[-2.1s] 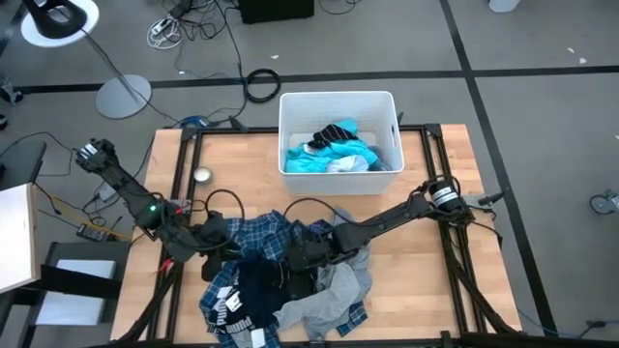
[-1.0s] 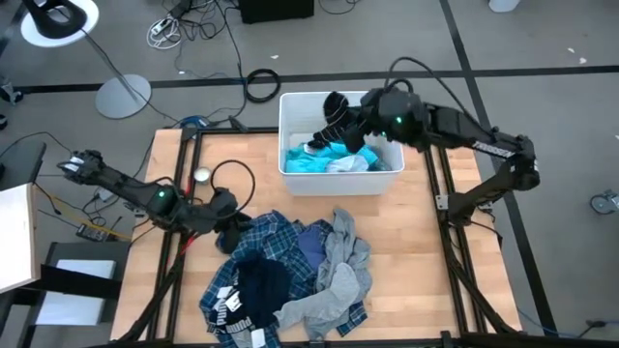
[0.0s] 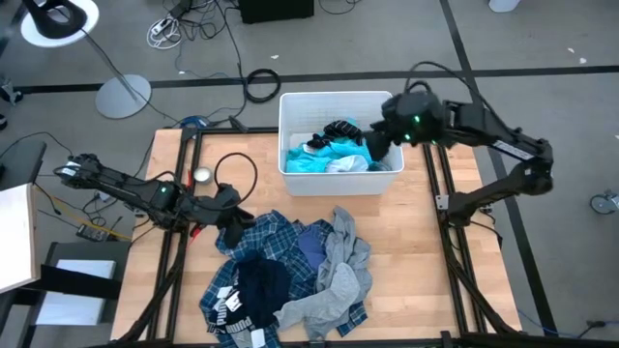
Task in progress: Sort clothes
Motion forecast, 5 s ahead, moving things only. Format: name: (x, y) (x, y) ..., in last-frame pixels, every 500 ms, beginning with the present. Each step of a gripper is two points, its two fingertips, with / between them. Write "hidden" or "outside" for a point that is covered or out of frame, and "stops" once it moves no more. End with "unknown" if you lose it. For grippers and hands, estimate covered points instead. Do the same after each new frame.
navy garment: (254, 293) (254, 293) (254, 293) (254, 292) (259, 277) (280, 201) (299, 116) (322, 101) (330, 128) (328, 135) (328, 135)
robot's left gripper: (254, 217)/(257, 224) (248, 237)/(250, 244) (250, 255)/(252, 263) (255, 261)/(255, 261) (272, 231)/(272, 231) (282, 129)/(282, 129) (285, 24)/(285, 24) (325, 40)/(325, 40) (327, 113)/(329, 115) (320, 133)/(324, 139) (296, 166)/(300, 175)
robot's right gripper: (360, 136)/(369, 128) (365, 189)/(372, 182) (357, 243)/(365, 235) (357, 279)/(365, 273) (377, 262)/(385, 255) (376, 249)/(381, 244) (372, 247)/(374, 243) (367, 238)/(368, 233) (366, 236)/(366, 231) stops

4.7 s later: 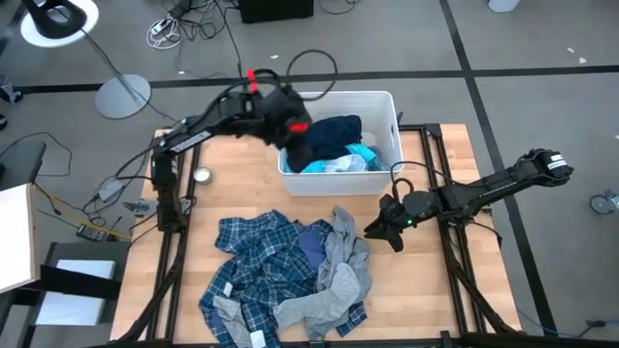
purple sock: (311, 246) (311, 246) (311, 246) (311, 246) (312, 245) (319, 243) (328, 226) (340, 188) (352, 150) (353, 142) (353, 142)
robot's left gripper: (305, 143)/(309, 150) (294, 190)/(297, 198) (277, 226)/(280, 233) (258, 244)/(260, 252) (251, 248)/(252, 256) (251, 244)/(253, 252) (254, 240)/(256, 247) (257, 228)/(260, 234) (258, 237)/(262, 241) (253, 278)/(258, 282) (223, 296)/(229, 302)
robot's right gripper: (365, 236)/(365, 231) (363, 234)/(362, 229) (354, 229)/(354, 226) (328, 239)/(328, 238) (309, 249)/(311, 241) (318, 255)/(318, 254) (330, 215)/(330, 215) (353, 132)/(354, 131) (357, 131)/(364, 123) (377, 139)/(384, 130) (373, 163)/(380, 155)

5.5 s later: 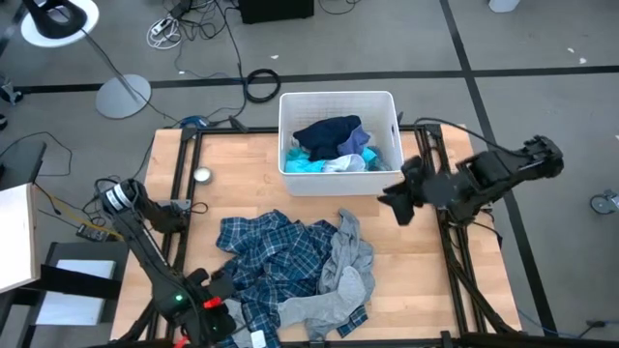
gray sock with tag: (237, 322) (237, 322) (237, 322) (237, 322) (237, 322) (245, 306) (282, 224) (320, 142) (314, 149) (301, 151) (300, 150)
robot's left gripper: (222, 300)/(226, 308) (226, 302)/(226, 303) (231, 287)/(231, 287) (232, 290)/(234, 295) (230, 300)/(233, 308) (230, 314)/(230, 314) (259, 257)/(259, 257) (296, 119)/(296, 119) (315, 104)/(317, 106) (296, 137)/(300, 143) (255, 183)/(261, 190)
robot's right gripper: (378, 199)/(383, 192) (405, 229)/(409, 221) (419, 235)/(423, 227) (413, 242)/(417, 234) (409, 251)/(414, 243) (410, 245)/(414, 238) (397, 247)/(400, 241) (381, 241)/(383, 236) (376, 236)/(377, 231) (375, 236)/(376, 230) (371, 235)/(372, 230)

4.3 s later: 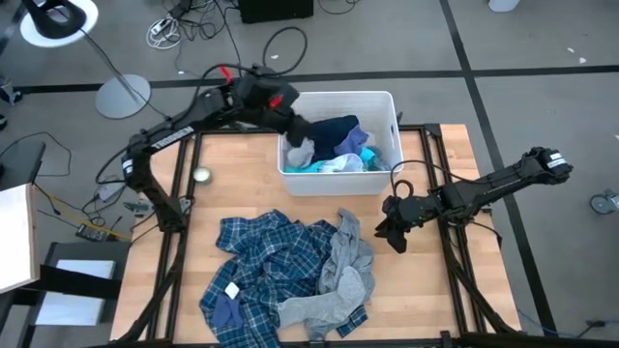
purple sock with tag: (227, 308) (227, 308) (227, 308) (227, 308) (227, 308) (227, 308) (227, 308) (229, 306) (231, 247) (267, 172) (307, 108)
robot's left gripper: (313, 126)/(318, 130) (260, 167)/(267, 173) (250, 218)/(256, 225) (246, 262)/(252, 269) (241, 275)/(246, 281) (224, 295)/(230, 300) (222, 306)/(229, 309) (228, 308)/(229, 308) (229, 259)/(229, 259) (261, 155)/(261, 155) (307, 99)/(307, 99)
robot's right gripper: (375, 236)/(376, 230) (373, 236)/(373, 230) (367, 234)/(367, 229) (367, 238)/(368, 233) (370, 244)/(371, 240) (372, 247)/(373, 244) (371, 246)/(372, 242) (371, 246)/(372, 242) (370, 245)/(371, 240) (368, 237)/(369, 232) (365, 229)/(367, 225)

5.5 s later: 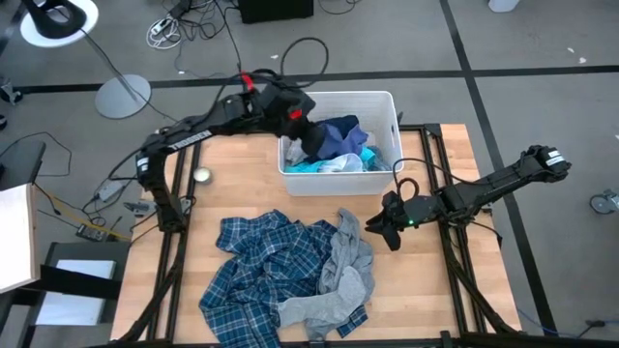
purple sock with tag: (329, 141) (303, 155) stops
long light gray sock: (328, 302) (328, 302) (328, 302) (328, 302) (328, 297) (329, 274) (330, 251) (348, 143) (359, 139) (371, 152) (375, 155)
robot's left gripper: (322, 130)/(325, 133) (294, 159)/(298, 163) (303, 222)/(306, 227) (277, 253)/(278, 258) (243, 251)/(243, 256) (240, 250)/(240, 255) (244, 241)/(245, 246) (255, 230)/(256, 234) stops
robot's right gripper: (365, 229)/(366, 224) (367, 238)/(366, 232) (367, 243)/(366, 237) (356, 263)/(356, 259) (345, 290)/(345, 278) (345, 285)/(345, 284) (344, 222)/(344, 222) (355, 103)/(355, 103) (350, 111)/(353, 108) (368, 163)/(372, 153) (353, 243)/(354, 231)

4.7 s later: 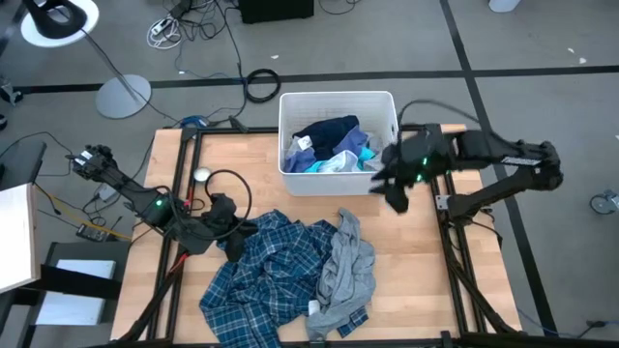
gray garment: (345, 275) (345, 275) (344, 276) (346, 251) (357, 158) (374, 97) (353, 111) (338, 141) (339, 150) stops
robot's left gripper: (257, 225)/(259, 229) (256, 231)/(258, 235) (254, 240)/(255, 244) (252, 242)/(253, 246) (254, 237)/(256, 241) (256, 229)/(258, 233) (257, 226)/(259, 229) (262, 232)/(265, 235) (269, 237)/(271, 240) (266, 239)/(269, 242) (264, 240)/(266, 243)
robot's right gripper: (369, 191)/(371, 180) (348, 267)/(348, 255) (340, 275)/(341, 273) (336, 212)/(336, 212) (357, 75)/(357, 75) outside (346, 5)/(346, 5) (355, 92)/(355, 92) (331, 149)/(336, 145) (328, 162)/(337, 153) (347, 133)/(357, 125)

